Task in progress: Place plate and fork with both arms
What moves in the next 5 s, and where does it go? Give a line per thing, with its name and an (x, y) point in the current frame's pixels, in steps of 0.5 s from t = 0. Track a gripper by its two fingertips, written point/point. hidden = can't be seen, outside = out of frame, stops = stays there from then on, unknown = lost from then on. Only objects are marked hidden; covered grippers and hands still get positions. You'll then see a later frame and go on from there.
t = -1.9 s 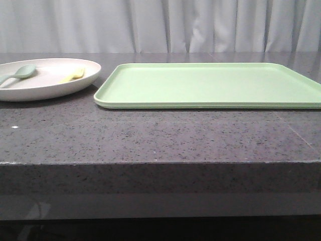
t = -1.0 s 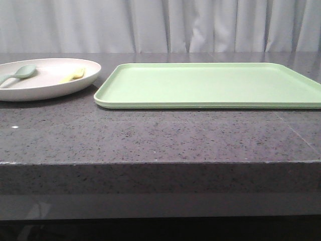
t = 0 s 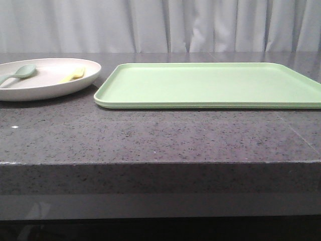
pale pink plate: (45, 79) (45, 79) (45, 79) (45, 79) (45, 79) (45, 79) (45, 79) (47, 70) (49, 55) (52, 40) (110, 51)
yellow fork: (72, 75) (72, 75) (72, 75) (72, 75) (72, 75) (72, 75) (72, 75) (76, 65) (81, 48) (87, 32) (141, 47)
gray-green spoon: (18, 74) (18, 74) (18, 74) (18, 74) (18, 74) (18, 74) (18, 74) (20, 66) (23, 52) (26, 38) (82, 48)
robot's left gripper: outside outside outside outside outside outside outside outside outside outside (56, 10)/(57, 9)

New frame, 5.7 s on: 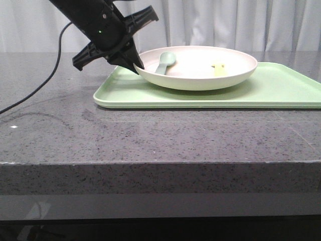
pale pink plate: (196, 68) (194, 75) stops
gray-green spoon: (165, 63) (164, 70) stops
robot's left gripper: (136, 48)/(137, 47) (136, 56)/(138, 55) (128, 51)/(141, 44) outside outside outside outside stops
robot's right gripper: outside outside outside outside outside outside outside outside (226, 26)/(245, 25) (217, 39)/(236, 40) (199, 52)/(217, 54)

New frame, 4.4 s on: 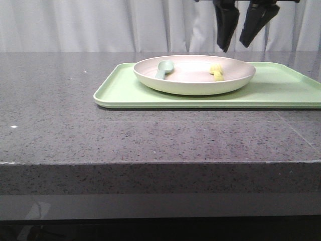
yellow fork: (218, 75) (218, 75) (218, 75) (218, 75) (218, 75) (216, 75) (245, 38) (272, 50) (288, 79) (288, 85) (288, 85)
robot's right gripper: (221, 38)/(240, 38) (199, 50)/(217, 51) (204, 53)/(222, 55) (206, 60)/(223, 62) (207, 68)/(221, 70) (209, 68)/(217, 69) (222, 40)/(229, 42) (265, 31)/(273, 32) (271, 75)/(279, 76) (269, 59)/(286, 61) outside

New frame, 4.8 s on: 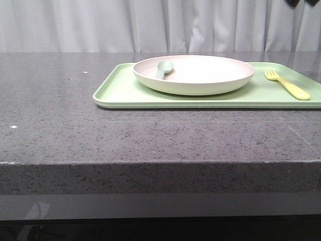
robot's right gripper: outside/(302, 1) outside outside outside outside outside stops

